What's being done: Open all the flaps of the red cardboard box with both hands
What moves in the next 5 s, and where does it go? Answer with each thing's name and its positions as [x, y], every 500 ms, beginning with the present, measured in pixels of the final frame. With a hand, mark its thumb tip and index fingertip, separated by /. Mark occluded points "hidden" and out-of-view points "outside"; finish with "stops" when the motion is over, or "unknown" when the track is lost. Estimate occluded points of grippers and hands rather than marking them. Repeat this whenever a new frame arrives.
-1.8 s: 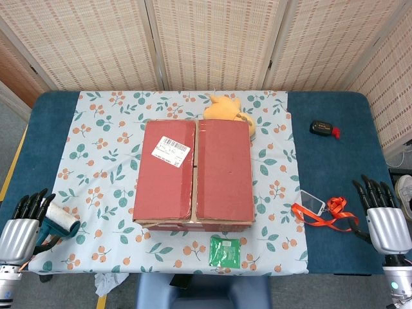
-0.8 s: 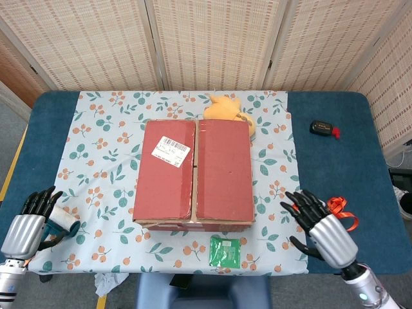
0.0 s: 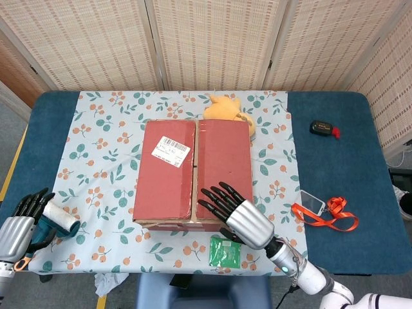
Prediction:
red cardboard box: [195, 174] [195, 174] [195, 173] [199, 172] [217, 173] [207, 174] stops
left hand: [55, 229]/[55, 194] [50, 229]/[49, 195] [47, 230]/[46, 196] [45, 231]/[44, 197] [54, 235]/[54, 200] [83, 244]/[86, 206] [124, 245]/[132, 209] [149, 234]/[159, 201] [161, 223]/[169, 191] [165, 220]/[171, 186] [167, 220]/[171, 183]
right hand: [220, 230]/[198, 201] [201, 222]/[178, 194] [211, 216]/[190, 186] [233, 211]/[219, 178] [307, 215]/[311, 180] [331, 229]/[336, 192] [333, 236]/[336, 198] [336, 242]/[339, 203] [338, 246]/[340, 207] [337, 250]/[340, 211] [339, 253]/[341, 214]

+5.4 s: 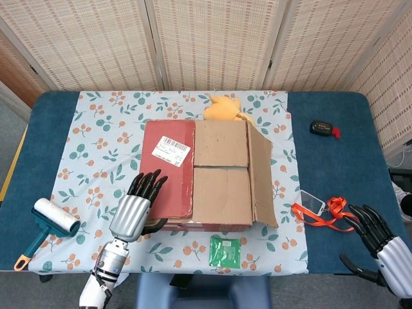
red cardboard box: [205, 174] [205, 174] [204, 173] [184, 169] [195, 175] [195, 175] [195, 175] [195, 175] [195, 175] [195, 175] [195, 170]
left hand: [167, 219]/[167, 176] [160, 218]/[162, 178] [154, 214]/[154, 175] [114, 198]/[108, 165] [86, 211]/[75, 175] [79, 230]/[78, 196] [61, 225]/[55, 190] [44, 221]/[31, 185] [41, 222]/[26, 185] stops
right hand: [341, 255]/[343, 217] [342, 254]/[347, 216] [344, 259]/[349, 220] [342, 254]/[345, 217] [333, 248]/[337, 211] [302, 219]/[291, 180] [261, 192]/[243, 156] [237, 173]/[218, 140] [227, 167]/[208, 135] [229, 148]/[213, 110] [229, 119]/[216, 78]

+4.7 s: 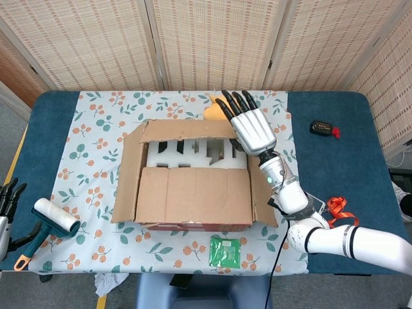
red cardboard box: [195, 175] [195, 167] [195, 166] [195, 165] [195, 165] [195, 165] [195, 165] [195, 165] [195, 170] [195, 187] [195, 180]
left hand: [41, 220]/[26, 183] [41, 219]/[26, 182] [36, 219]/[20, 183] [35, 219]/[20, 183] [36, 220]/[23, 184] [34, 219]/[21, 183] [34, 218]/[20, 182] [37, 219]/[25, 183] [47, 222]/[39, 186] [59, 225]/[54, 190] [60, 226]/[55, 191]
right hand: [230, 138]/[216, 99] [229, 106]/[217, 64] [224, 116]/[211, 76] [223, 143]/[211, 104] [221, 175]/[211, 136] [217, 179]/[208, 140] [218, 182]/[208, 142] [224, 192]/[213, 146] [239, 224]/[223, 168] [266, 266]/[250, 208] [291, 238]/[282, 192]

